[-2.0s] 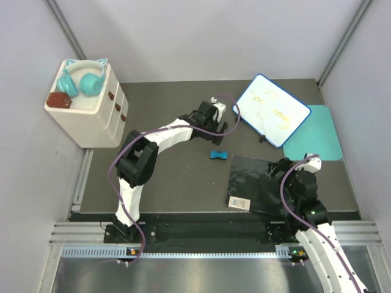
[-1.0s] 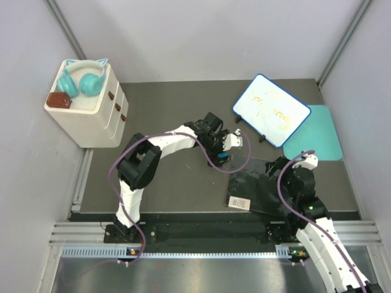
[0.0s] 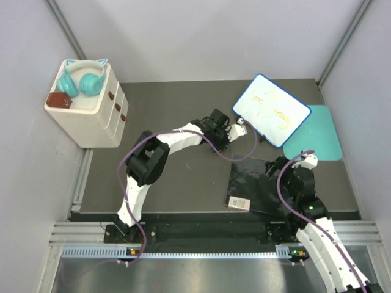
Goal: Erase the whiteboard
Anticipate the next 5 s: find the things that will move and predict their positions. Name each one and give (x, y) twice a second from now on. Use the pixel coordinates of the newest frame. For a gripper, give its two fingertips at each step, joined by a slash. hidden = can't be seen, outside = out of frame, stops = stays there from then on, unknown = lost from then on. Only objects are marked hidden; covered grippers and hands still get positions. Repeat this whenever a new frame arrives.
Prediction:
blue bone-shaped eraser: hidden (220, 144) hidden hidden (245, 112) (246, 107) (246, 105) (246, 104) (263, 115) (274, 124) hidden
robot's left gripper: (222, 147)/(222, 148) (225, 140)/(226, 142) (232, 126)/(233, 127) (237, 112)/(239, 113) (246, 109)/(248, 110) (247, 102)/(249, 102) (246, 99)/(248, 100) (246, 100)/(248, 100) (263, 112)/(265, 113) (280, 119)/(282, 121) (282, 116)/(284, 118)
robot's right gripper: (267, 163)/(285, 170) (270, 142)/(290, 148) (284, 130)/(295, 137) (285, 133)/(292, 138) (285, 133)/(290, 138) (282, 134)/(284, 137) (276, 134)/(276, 134) stops

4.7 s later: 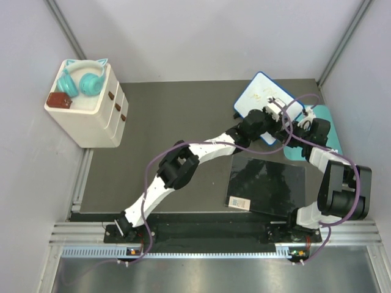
robot's left gripper: (282, 119)/(284, 121) (276, 111)/(279, 112) (271, 111)/(273, 113) (281, 121)/(283, 123) (283, 113)/(285, 114) (247, 104)/(249, 105) (259, 110)/(262, 111) (280, 123)/(282, 125) (274, 112)/(276, 113) (265, 115)/(267, 116) (279, 115)/(282, 116)

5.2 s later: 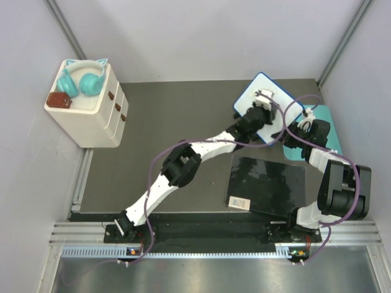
blue bone-shaped eraser: (272, 112) (239, 101) (254, 100) (260, 98) (247, 98) (243, 98) (256, 103) (267, 109) (259, 90) (262, 94) (271, 102)
blue-framed whiteboard: (269, 109) (268, 108) (268, 108) (268, 109) (270, 112) (271, 114) (278, 114) (282, 114) stops
robot's left gripper: (271, 107)/(274, 108) (237, 98)/(240, 98) (268, 97)/(270, 99) (255, 91)/(257, 92) (241, 92)/(243, 92) (244, 93)/(246, 94) (254, 97)/(257, 98) (269, 107)/(272, 108) (261, 83)/(264, 84) (263, 96)/(265, 98) (271, 100)/(273, 101)
robot's right gripper: (273, 136)/(274, 136) (273, 136)/(273, 136) (273, 136)/(273, 136) (273, 136)/(273, 136) (275, 138)/(275, 138) (276, 145)/(276, 145) stops

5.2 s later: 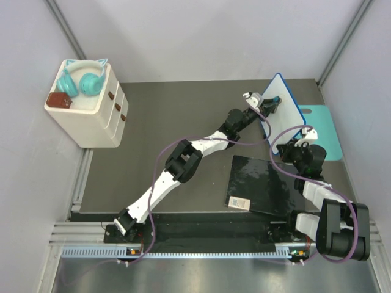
blue bone-shaped eraser: (275, 103) (280, 103) (273, 98) (266, 104) (281, 99) (271, 98) (255, 99) (247, 106) (243, 120) (243, 126) (242, 131)
blue-framed whiteboard: (282, 113) (281, 113) (280, 113) (280, 113) (280, 113) (280, 113) (279, 112) (278, 110) (278, 109) (279, 108) (282, 104)
robot's left gripper: (276, 101)/(278, 103) (282, 100)/(284, 102) (272, 95)/(274, 96) (266, 102)/(268, 103) (285, 94)/(288, 96) (269, 78)/(272, 79) (254, 105)/(256, 107) (248, 99)/(250, 101) (243, 119)/(245, 121) (244, 123)/(246, 125) (242, 129)/(244, 130)
robot's right gripper: (278, 145)/(279, 145) (279, 145)/(279, 145) (279, 145)/(279, 145) (279, 145)/(279, 145) (279, 145)/(279, 145) (278, 145)/(279, 145) (278, 143)/(278, 143) (278, 139)/(279, 139) (280, 140)/(280, 140) (282, 138)/(283, 138) (285, 134)/(285, 134)

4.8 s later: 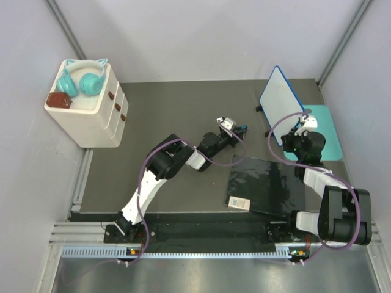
blue-framed whiteboard: (282, 106) (283, 103) (282, 102) (281, 100) (281, 97) (282, 97) (283, 97) (284, 97) (282, 96) (286, 102) (292, 115)
robot's right gripper: (284, 135)/(285, 135) (285, 132)/(285, 132) (282, 132)/(283, 132) (280, 126)/(280, 126) (281, 125)/(281, 125) (283, 126)/(283, 126) (284, 127)/(284, 127) (284, 126)/(285, 126) (283, 126)/(283, 126) (285, 134)/(286, 134) (280, 156)/(281, 156)

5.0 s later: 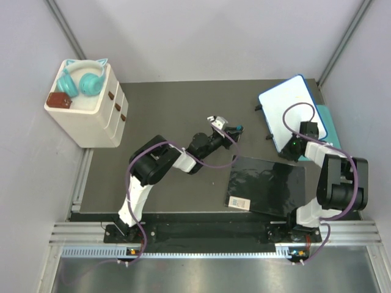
blue bone-shaped eraser: (238, 131) (237, 134) (235, 135) (233, 137) (234, 140) (234, 143) (234, 144) (233, 136) (238, 121) (256, 113) (283, 129)
blue-framed whiteboard: (292, 115) (289, 113) (288, 113) (288, 113) (288, 113) (288, 113) (288, 112) (284, 109) (280, 107) stops
robot's left gripper: (239, 129)/(241, 131) (238, 131)/(240, 133) (235, 133)/(237, 135) (233, 134)/(235, 136) (235, 138)/(236, 140) (234, 142)/(236, 143) (234, 142)/(236, 143) (233, 134)/(235, 136) (238, 117)/(240, 118) (258, 107)/(259, 109) (283, 125)/(285, 127)
robot's right gripper: (280, 156)/(281, 156) (279, 163)/(284, 167) (284, 147)/(302, 157) (300, 133)/(318, 143) (311, 120)/(328, 130) (310, 118)/(323, 127) (309, 120)/(314, 124) (304, 122)/(305, 123) (293, 123)/(294, 123) stops

